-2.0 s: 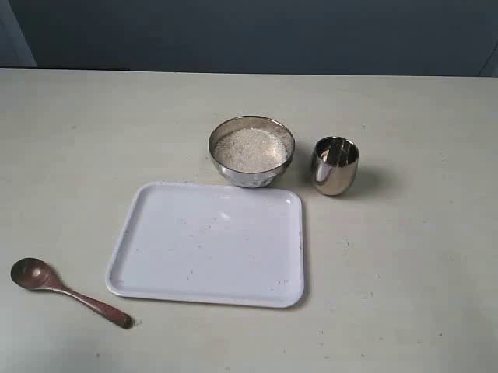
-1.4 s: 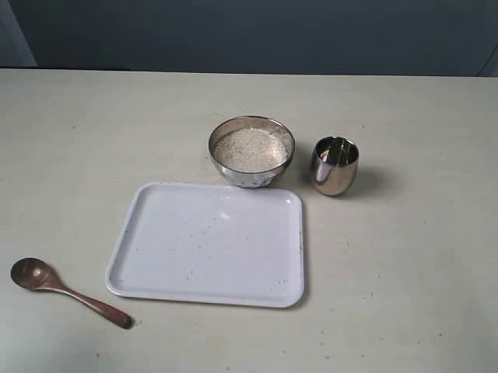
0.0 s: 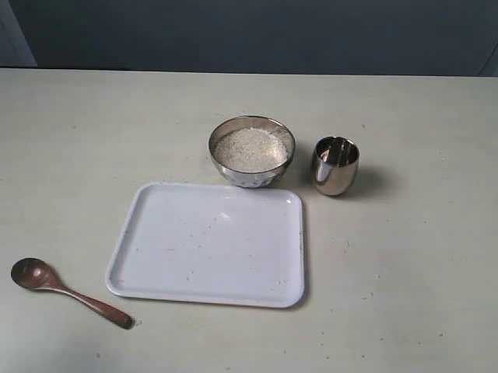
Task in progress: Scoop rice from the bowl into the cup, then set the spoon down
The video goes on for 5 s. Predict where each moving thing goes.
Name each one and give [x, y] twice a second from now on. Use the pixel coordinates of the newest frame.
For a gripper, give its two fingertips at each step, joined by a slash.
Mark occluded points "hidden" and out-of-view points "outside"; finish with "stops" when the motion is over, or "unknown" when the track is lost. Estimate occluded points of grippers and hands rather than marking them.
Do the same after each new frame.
dark red wooden spoon: [72, 293] [72, 293] [72, 293] [72, 293] [72, 293] [72, 293] [72, 293] [72, 294] [73, 296] [75, 271] [172, 164]
black robot gripper: outside outside outside [127, 261]/[146, 246] [93, 339]/[114, 312] [91, 363]/[117, 323] [108, 342]/[124, 315] [106, 337]/[120, 314] [112, 334]/[121, 319] [121, 303]/[129, 290] [214, 184]/[219, 174]

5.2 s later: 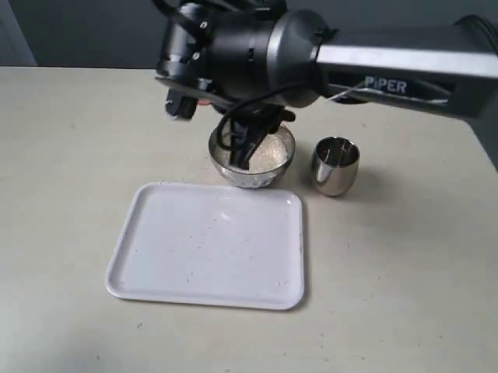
dark red wooden spoon: [237, 105] [275, 107] [289, 121] [289, 140] [283, 152] [277, 156] [276, 156] [278, 156] [276, 155] [271, 158] [274, 159]
black robot gripper: [272, 119]/[276, 110] [309, 122]/[312, 111] [322, 128]/[323, 117] [321, 143]/[322, 133] [314, 156]/[315, 145] [308, 163]/[311, 152] [308, 168]/[311, 157] [309, 170]/[313, 159] [307, 169]/[312, 159] [304, 173]/[309, 162] [306, 176]/[311, 166]

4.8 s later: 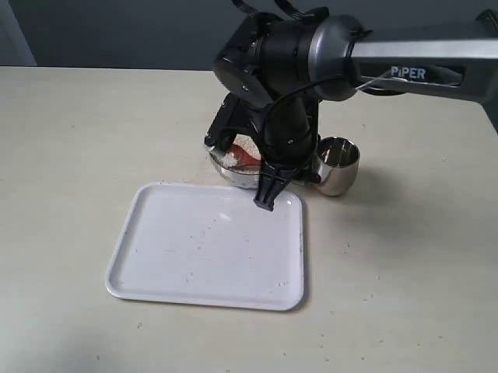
dark red wooden spoon: [268, 163] [282, 154] [282, 143] [282, 132] [288, 119] [316, 94] [345, 136] [366, 142] [382, 162] [387, 157] [381, 152]
black robot gripper: [300, 180]/[306, 169] [314, 171]/[320, 161] [315, 164]/[321, 153] [315, 157]/[321, 146] [320, 147]/[327, 136] [346, 127]/[353, 116] [377, 166]/[384, 155] [397, 171]/[404, 161] [413, 192]/[420, 181] [418, 186]/[425, 175] [413, 181]/[419, 170]

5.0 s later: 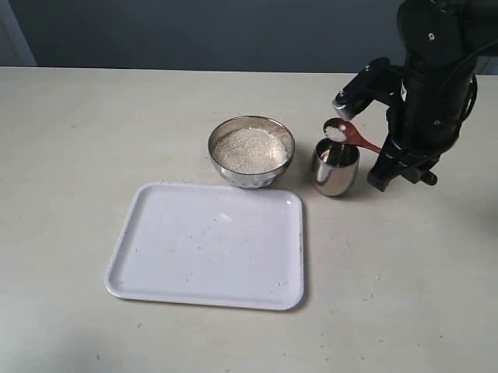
dark red wooden spoon: [381, 152] [394, 160] [384, 152] [388, 154] [392, 155] [395, 153] [396, 152] [378, 147] [336, 133] [290, 133] [252, 157]
black robot gripper: [413, 181]/[419, 170] [428, 189]/[433, 178] [419, 179]/[425, 168] [425, 180]/[430, 169] [430, 179]/[435, 169] [434, 172]/[438, 161] [433, 168]/[437, 157] [414, 169]/[418, 158] [368, 172]/[377, 162] [322, 181]/[333, 172] [285, 205]/[297, 195]

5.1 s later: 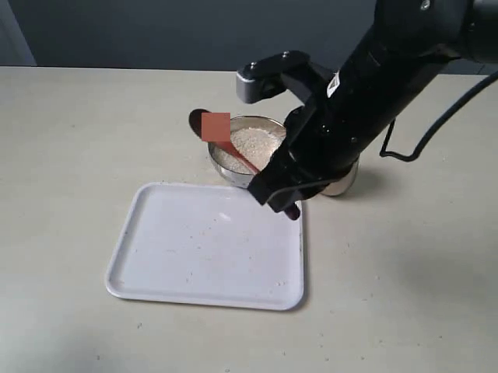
dark red wooden spoon: [244, 162] [221, 266] [212, 272] stops
black robot gripper: [278, 210]/[289, 200] [255, 271]/[277, 252] [254, 233]/[278, 219] outside outside outside outside outside outside outside outside

